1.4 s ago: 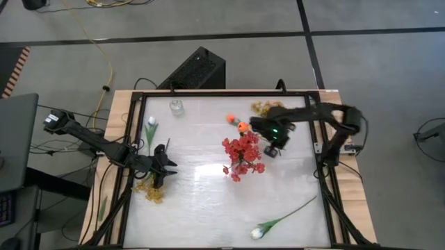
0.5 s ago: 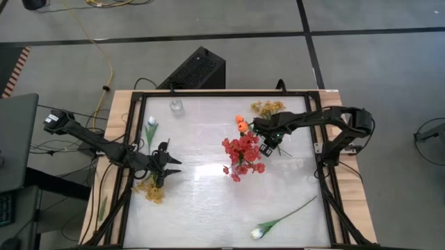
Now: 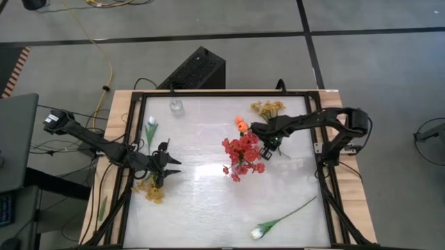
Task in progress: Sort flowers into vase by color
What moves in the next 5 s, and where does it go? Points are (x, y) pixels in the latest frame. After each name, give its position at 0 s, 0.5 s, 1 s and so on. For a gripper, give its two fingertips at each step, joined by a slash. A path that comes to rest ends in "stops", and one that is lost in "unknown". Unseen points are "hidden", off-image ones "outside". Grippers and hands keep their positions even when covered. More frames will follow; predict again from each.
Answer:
orange tulip: (257, 133) (263, 125) (270, 117) (267, 145) (248, 188) (231, 196) (228, 189) (231, 184) (236, 182) (254, 177) (280, 152)
red flower bunch: (243, 154) (243, 154) (243, 154) (243, 154) (243, 154) (243, 154) (245, 152) (250, 149) (253, 147) stops
robot's left gripper: (181, 164)/(181, 171) (181, 164)/(180, 171) (181, 164)/(181, 171) (181, 164)/(181, 171) (185, 162)/(184, 169) (189, 161)/(188, 168) (191, 162)/(190, 169) (191, 162)/(190, 169) (201, 154)/(201, 165) (223, 157)/(223, 170) (226, 156)/(227, 168)
robot's right gripper: (270, 149)/(271, 148) (264, 131)/(264, 131) (267, 128)/(267, 128) (262, 161)/(262, 161) (241, 187)/(241, 187) (232, 176)/(232, 176) (234, 169)/(234, 169) (237, 162)/(237, 162) (242, 167)/(242, 167) (256, 180)/(256, 180) (272, 159)/(272, 159)

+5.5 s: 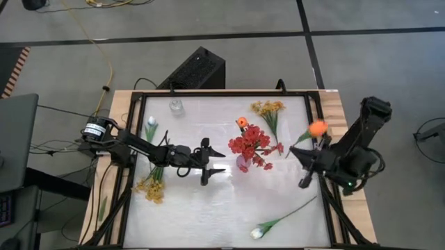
orange tulip: (309, 135) (299, 114) (287, 120) (278, 123) (268, 129) (260, 133) (258, 135) (260, 139) stops
orange tulip: (243, 132) (243, 132) (243, 132) (243, 132) (243, 135) (247, 136) (246, 137) (248, 138) stops
robot's left gripper: (226, 156)/(226, 168) (226, 157)/(226, 169) (226, 152)/(227, 164) (226, 150)/(227, 162) (226, 150)/(227, 162) (226, 150)/(227, 162) (226, 151)/(226, 162) (226, 154)/(226, 166) (224, 156)/(224, 168) (219, 150)/(220, 161) (213, 134)/(215, 145)
robot's right gripper: (291, 147)/(291, 147) (276, 132)/(276, 132) (263, 140)/(263, 140) (256, 141)/(256, 141) (253, 144)/(253, 144) (251, 147)/(251, 147) (251, 151)/(251, 150) (251, 152)/(253, 149) (258, 158)/(262, 150) (268, 146)/(272, 143) (273, 139)/(278, 136)

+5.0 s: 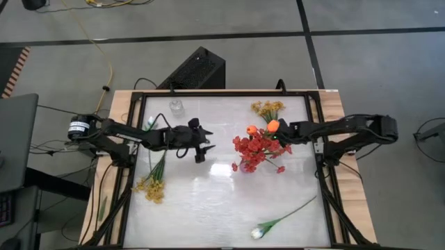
yellow flower bunch: (270, 119) (266, 118) (224, 80) (219, 83) (216, 86) (215, 88) (210, 86) (202, 80) (183, 78) (163, 77) (165, 79)
robot's left gripper: (213, 134)/(215, 145) (211, 124)/(213, 134) (215, 111)/(216, 120) (226, 100)/(228, 108) (229, 99)/(231, 108) (229, 98)/(231, 107) (231, 104)/(231, 105) (213, 95)/(213, 95) (173, 85)/(174, 86) (172, 87)/(172, 87) (175, 90)/(176, 90)
robot's right gripper: (273, 139)/(278, 136) (272, 138)/(275, 137) (239, 103)/(240, 102) (233, 106)/(234, 106) (231, 110)/(232, 109) (230, 115)/(230, 114) (230, 114)/(230, 111) (241, 116)/(243, 108) (240, 122)/(241, 114) stops

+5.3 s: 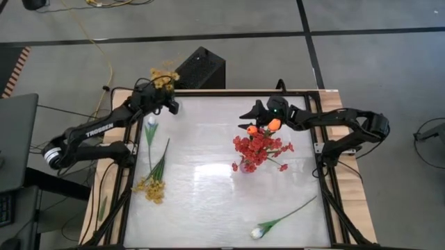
orange tulip: (264, 140) (264, 140) (264, 140) (264, 146) (264, 153) stops
red flower bunch: (259, 149) (259, 149) (259, 149) (259, 153) (257, 159) stops
yellow flower bunch: (166, 83) (170, 79) (177, 79) stops
yellow flower bunch: (153, 180) (153, 180) (153, 180) (153, 180) (153, 180) (153, 180) (153, 180) (164, 180) (182, 181) (167, 105) (154, 81)
robot's left gripper: (172, 92)/(175, 93) (164, 99)/(172, 105) (162, 138)/(166, 145) (161, 157)/(163, 165) (171, 163)/(170, 172) (176, 149)/(169, 157) (166, 151)/(156, 155) (167, 156)/(159, 159) (172, 158)/(172, 159) (176, 111)/(176, 111) (166, 91)/(167, 91)
robot's right gripper: (238, 125)/(239, 117) (238, 125)/(239, 117) (237, 130)/(237, 122) (235, 140)/(235, 131) (235, 146)/(234, 137) (237, 142)/(237, 133) (241, 144)/(240, 135) (243, 148)/(243, 139) (245, 149)/(244, 141) (245, 149)/(244, 141) (245, 154)/(245, 146)

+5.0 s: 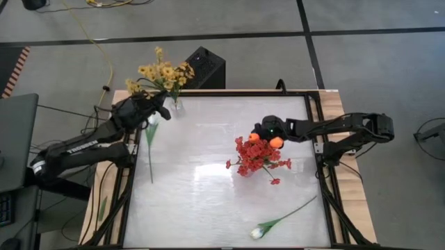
yellow flower bunch: (154, 81) (157, 82) (159, 84) (163, 87) (170, 90) (177, 94) stops
white tulip: (150, 140) (150, 140) (150, 140) (150, 140) (150, 140) (150, 140) (150, 140) (150, 140) (152, 140) (153, 139) (152, 128)
robot's left gripper: (166, 91)/(167, 91) (164, 94)/(164, 94) (169, 95)/(169, 95) (171, 101)/(171, 101) (173, 101)/(177, 104) (168, 110)/(174, 114) (164, 139)/(169, 141) (149, 141)/(156, 144) (150, 141)/(156, 144) (150, 143)/(153, 144) (150, 140)/(150, 140)

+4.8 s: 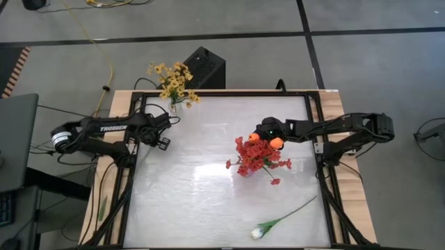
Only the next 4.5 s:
white tulip: (153, 137) (149, 116) (136, 94) (133, 81) (140, 76) (141, 75) (149, 76) (155, 79) (161, 84) (156, 86)
robot's left gripper: (151, 143)/(151, 144) (150, 124)/(150, 124) (144, 97)/(144, 97) (143, 84)/(143, 84) (148, 79)/(148, 79) (149, 77)/(149, 77) (154, 79)/(154, 79) (161, 82)/(161, 82) (164, 90)/(164, 90) (166, 95)/(166, 95)

